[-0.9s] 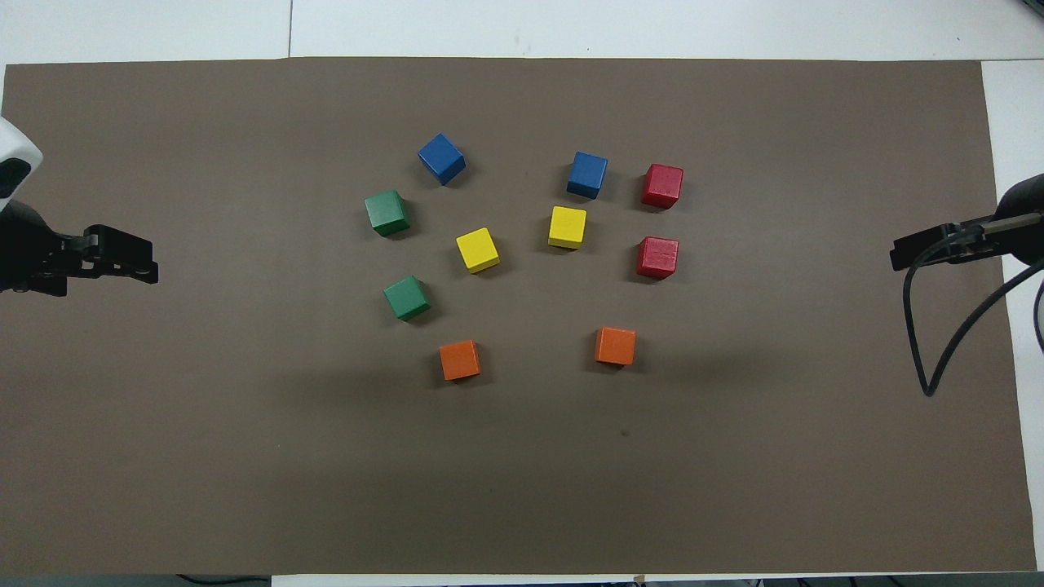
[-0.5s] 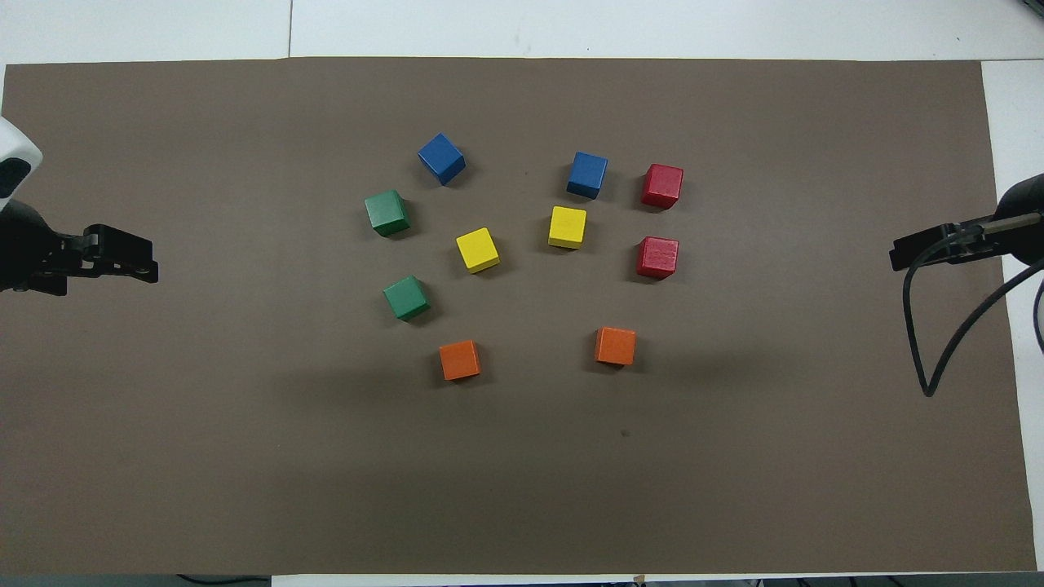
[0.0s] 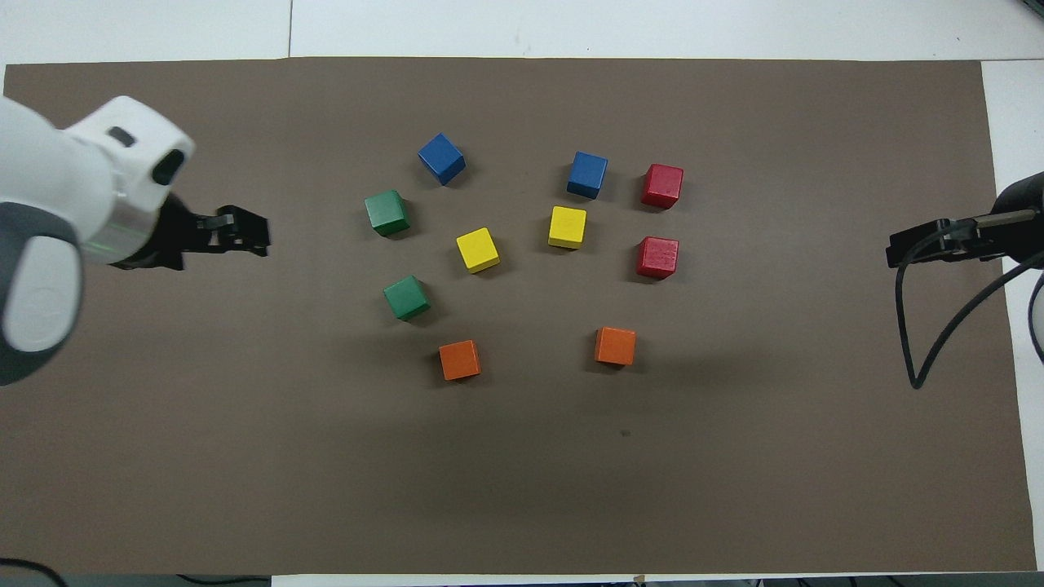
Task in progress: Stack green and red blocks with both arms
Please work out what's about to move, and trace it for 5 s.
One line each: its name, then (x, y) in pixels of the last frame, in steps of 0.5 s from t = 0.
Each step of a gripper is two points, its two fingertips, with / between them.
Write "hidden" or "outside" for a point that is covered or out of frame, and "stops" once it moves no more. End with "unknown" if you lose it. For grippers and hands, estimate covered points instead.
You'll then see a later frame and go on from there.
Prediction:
green block: (406, 297) (406, 297) (406, 297) (406, 297) (403, 296) (331, 284) (194, 259) (215, 258) stops
red block: (657, 258) (657, 258) (657, 258) (657, 258) (657, 258) (680, 253) (752, 242) (827, 247) (818, 245) stops
robot's left gripper: (258, 245)/(180, 259) (416, 258)/(357, 279) (436, 284)/(381, 306) (433, 280)/(382, 307) (431, 282)/(386, 310) (338, 269)/(306, 282) (215, 255)/(181, 256) (233, 256)/(199, 255) (226, 232)/(166, 239) (362, 181)/(305, 204) (401, 194)/(348, 215)
robot's right gripper: (980, 251)/(893, 257) (800, 259)/(725, 242) (709, 246)/(649, 226) (698, 252)/(642, 234) (690, 265)/(635, 250) (677, 266)/(645, 258) (784, 242)/(748, 241) (843, 252)/(809, 252) (831, 248)/(798, 248) (867, 234)/(806, 236) (767, 201)/(702, 195)

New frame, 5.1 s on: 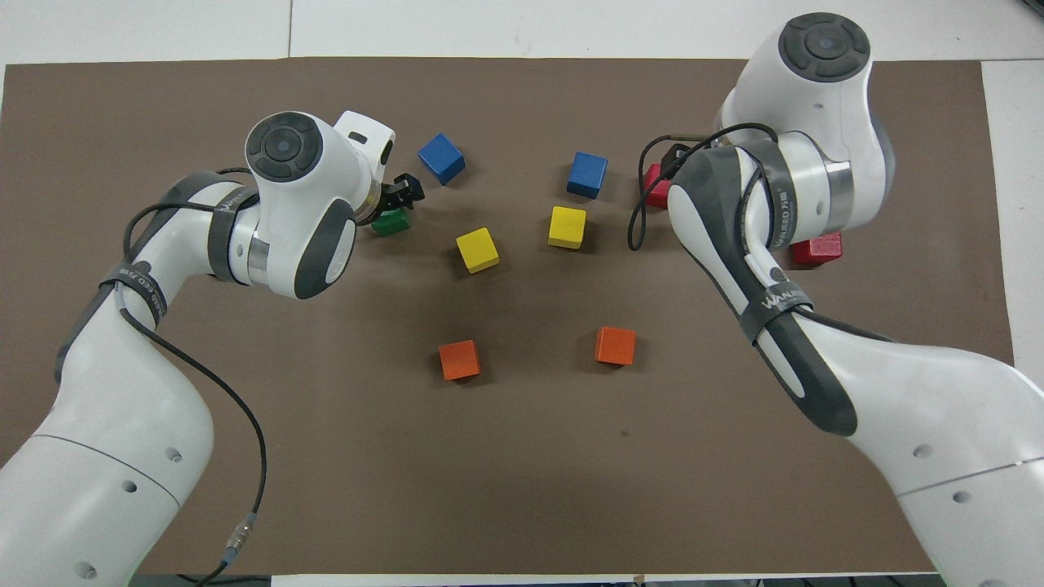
green block: (387, 212) (371, 211) (293, 212) (188, 226) (193, 240) stops
red block: (662, 186) hidden hidden hidden hidden (826, 233) (834, 241) stops
robot's left gripper: (405, 200)/(352, 221) (409, 209)/(370, 229) (310, 206)/(276, 217) (213, 239)/(176, 239) (210, 248)/(174, 248) (207, 252)/(172, 251) (224, 266)/(168, 265) (215, 257)/(152, 256) (170, 257)/(93, 257) (136, 293)/(49, 297) (134, 297)/(48, 302)
robot's right gripper: (741, 191)/(678, 183) (695, 164)/(637, 156) (690, 184)/(636, 175) (681, 188)/(650, 183) (763, 189)/(728, 188) (858, 235)/(823, 235) (851, 237)/(817, 238) (843, 235)/(809, 236) (846, 235)/(807, 236) (920, 210)/(848, 211) (987, 247)/(901, 251)

